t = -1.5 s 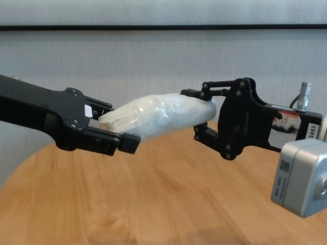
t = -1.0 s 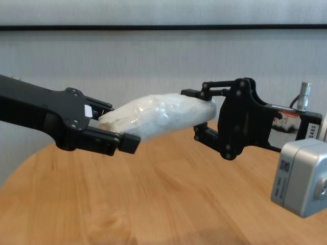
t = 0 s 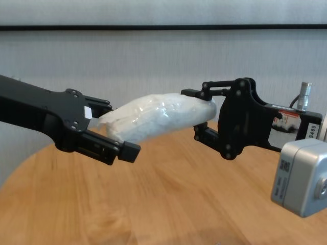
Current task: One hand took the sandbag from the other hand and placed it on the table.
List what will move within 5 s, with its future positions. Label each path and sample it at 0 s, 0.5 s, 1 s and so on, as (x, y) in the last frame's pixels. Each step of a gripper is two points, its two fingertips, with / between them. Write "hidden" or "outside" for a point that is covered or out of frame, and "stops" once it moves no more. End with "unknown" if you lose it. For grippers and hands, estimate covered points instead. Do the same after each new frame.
white wrapped sandbag: (155, 117) (155, 117) (155, 117) (155, 117) (155, 115) (155, 115) (164, 103) (176, 88) (187, 73) (219, 78) (251, 83)
robot's left gripper: (135, 112)/(145, 140) (134, 110)/(144, 142) (133, 107)/(143, 140) (122, 95)/(134, 129) (96, 74)/(114, 105) (60, 85)/(86, 111) (44, 106)/(71, 132) (45, 103)/(72, 129) (46, 101)/(73, 127) stops
robot's right gripper: (179, 120)/(182, 100) (179, 120)/(182, 100) (179, 120)/(182, 100) (179, 120)/(182, 100) (179, 120)/(182, 100) (179, 120)/(182, 100) (179, 120)/(182, 100) (187, 108)/(191, 89) (214, 84)/(219, 67) (250, 78)/(257, 64) (265, 100)/(271, 87)

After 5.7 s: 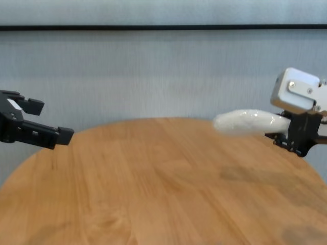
white wrapped sandbag: (251, 123) (254, 136) (254, 147) (254, 154) (254, 159) (251, 165) (251, 162) (252, 162) (253, 163) stops
robot's right gripper: (267, 136)/(271, 123) (271, 149)/(275, 136) (272, 158)/(275, 145) (271, 167)/(274, 155) (270, 173)/(274, 161) (269, 177)/(272, 165) (268, 177)/(272, 165) (268, 176)/(272, 165) (267, 178)/(272, 163) (265, 184)/(274, 159) (264, 188)/(275, 155)

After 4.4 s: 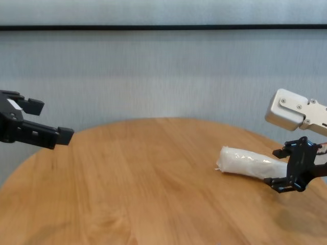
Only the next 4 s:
robot's right gripper: (265, 183)/(273, 160) (264, 188)/(275, 155) (261, 186)/(272, 151) (249, 153)/(263, 117) (241, 97)/(267, 61) (240, 90)/(268, 54) (240, 94)/(267, 58) stops

